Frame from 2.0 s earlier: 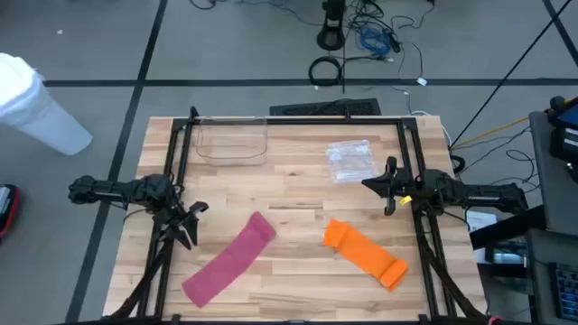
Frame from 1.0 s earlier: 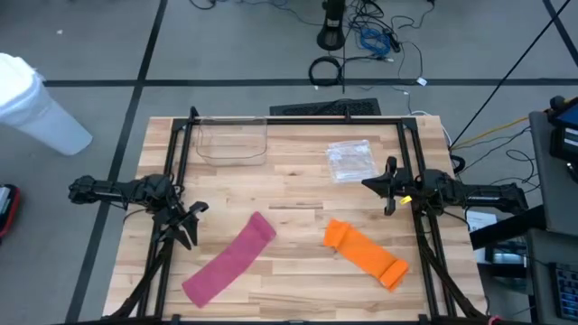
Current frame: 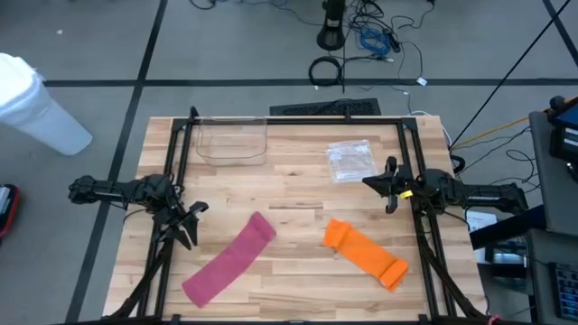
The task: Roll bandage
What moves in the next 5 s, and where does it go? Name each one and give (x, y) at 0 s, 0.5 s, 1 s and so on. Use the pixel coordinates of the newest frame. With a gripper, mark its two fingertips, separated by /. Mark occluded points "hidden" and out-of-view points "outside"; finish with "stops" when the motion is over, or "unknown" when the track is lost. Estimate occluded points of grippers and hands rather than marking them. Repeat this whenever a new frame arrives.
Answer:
robot's left gripper: (196, 246)/(190, 250) (193, 245)/(188, 249) (189, 245)/(184, 249) (195, 239)/(190, 244) (224, 183)/(223, 189) (223, 177)/(224, 182) (230, 175)/(231, 180) (236, 176)/(238, 182) (249, 180)/(251, 186) (269, 174)/(271, 180) (270, 169)/(272, 176)
robot's right gripper: (362, 180)/(362, 180) (357, 193)/(357, 193) (358, 219)/(356, 215) (365, 235)/(365, 229) (401, 260)/(401, 255) (404, 277)/(403, 271) (409, 274)/(405, 259) (401, 264)/(401, 251) (409, 272)/(410, 261) (396, 286)/(399, 276) (401, 269)/(405, 259)

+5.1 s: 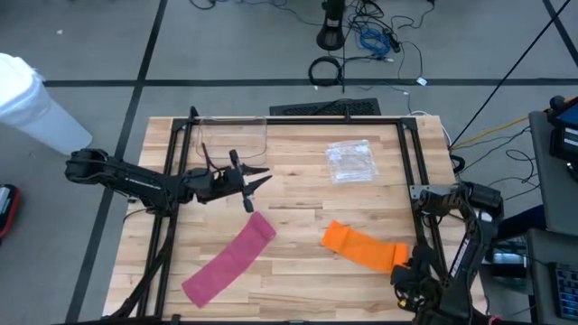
orange bandage: (365, 249) (365, 249) (367, 251) (368, 251) (368, 251) (368, 249) (362, 245) (350, 237) (343, 221) (333, 215) (311, 212)
robot's left gripper: (270, 170)/(272, 177) (275, 173)/(277, 180) (275, 171)/(277, 177) (275, 171)/(277, 177) (275, 171)/(277, 177) (275, 171)/(277, 178) (275, 172)/(277, 178) (279, 184)/(280, 191) (281, 191)/(281, 197) stops
robot's right gripper: (401, 273)/(405, 264) (405, 273)/(407, 265) (399, 285)/(403, 271) (396, 281)/(401, 268) (398, 276)/(403, 264) (402, 270)/(405, 264) (401, 261)/(401, 261) (374, 245)/(374, 245) (362, 219)/(362, 219) (349, 216)/(349, 216) (320, 214)/(320, 214)

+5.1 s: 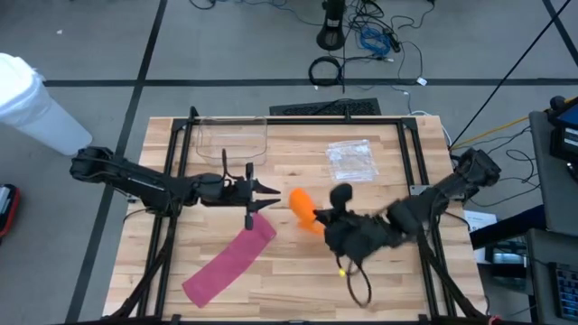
orange bandage: (306, 211) (310, 216) (313, 220) (317, 225) (315, 223) (313, 224) (311, 231) (310, 231) (310, 232) (309, 231) (301, 222)
robot's left gripper: (280, 193)/(280, 200) (270, 194)/(270, 201) (269, 177)/(270, 184) (290, 195)/(290, 202) (294, 197)/(294, 204) (289, 197)/(289, 208) (286, 211)/(285, 223) (287, 216)/(286, 227) (297, 212)/(297, 223) (297, 216)/(297, 217) (288, 205)/(288, 205)
robot's right gripper: (314, 212)/(314, 212) (303, 195)/(303, 195) (312, 192)/(312, 192) (331, 212)/(331, 212) (328, 207)/(328, 207) (324, 206)/(324, 206) (324, 217)/(324, 217) (324, 217)/(324, 217) (323, 217)/(323, 217) (324, 219)/(322, 217) (324, 203)/(320, 192)

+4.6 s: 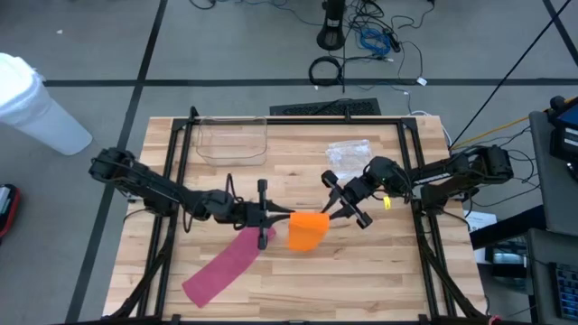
orange bandage: (308, 230) (299, 219) (298, 219) (293, 222) (292, 218) (292, 216) (292, 214) stops
robot's left gripper: (295, 212)/(295, 213) (287, 202)/(287, 203) (285, 207)/(285, 207) (279, 204)/(279, 205) (279, 206)/(279, 207) (279, 209)/(279, 209) (280, 205)/(280, 205) (279, 197)/(279, 197) (277, 193)/(277, 194) (279, 200)/(279, 200) (279, 198)/(279, 199)
robot's right gripper: (324, 219)/(320, 214) (327, 200)/(324, 189) (329, 221)/(327, 212) (310, 231)/(310, 222) (303, 227)/(303, 219) (311, 225)/(313, 217) (305, 228)/(305, 218) (303, 226)/(303, 226) (310, 238)/(310, 238) (312, 224)/(312, 216) (304, 221)/(303, 209)

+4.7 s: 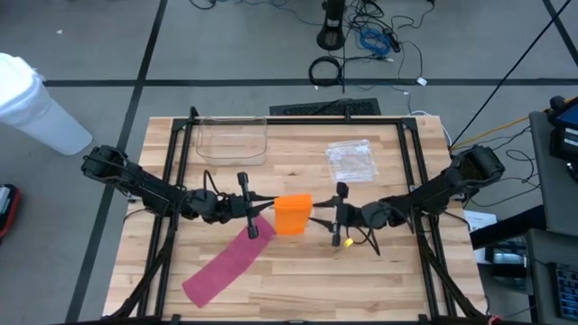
orange bandage: (292, 213) (292, 209) (293, 205) (294, 203) (295, 208) (298, 221) (300, 218) (298, 206) (300, 215) (301, 230) (298, 244)
robot's left gripper: (279, 200)/(279, 200) (279, 197)/(279, 197) (279, 191)/(279, 191) (274, 182)/(274, 182) (276, 185)/(277, 186) (279, 194)/(279, 195) (280, 207)/(280, 207) (279, 214)/(279, 215) (279, 227)/(279, 228) (278, 244)/(277, 244) (275, 249)/(275, 250)
robot's right gripper: (309, 217)/(310, 206) (301, 214)/(301, 205) (297, 216)/(297, 216) (299, 226)/(299, 226) (302, 243)/(302, 243) (312, 239)/(312, 239) (305, 213)/(305, 213) (301, 176)/(301, 176) (302, 185)/(303, 181) (317, 212)/(316, 204) (314, 201)/(315, 193)

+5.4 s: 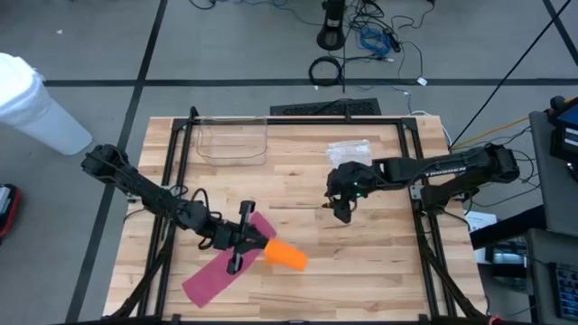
orange bandage: (285, 254) (291, 234) (293, 222) (293, 222) (294, 224) (296, 230) (297, 243) (301, 237) (302, 229) (302, 220) (301, 224)
robot's left gripper: (273, 246)/(273, 247) (276, 221)/(276, 222) (277, 216)/(277, 217) (277, 216)/(277, 217) (277, 211)/(277, 212) (279, 202)/(279, 203) (282, 210)/(282, 210) (284, 219)/(284, 220) (285, 227)/(285, 228) (285, 231)/(285, 232) (284, 235)/(284, 235)
robot's right gripper: (323, 206)/(324, 196) (318, 222)/(318, 210) (313, 229)/(313, 218) (298, 226)/(299, 216) (299, 236)/(299, 235) (299, 261)/(299, 261) (301, 272)/(301, 272) (307, 248)/(307, 248) (310, 215)/(310, 215) (304, 201)/(304, 200) (302, 208)/(304, 202)

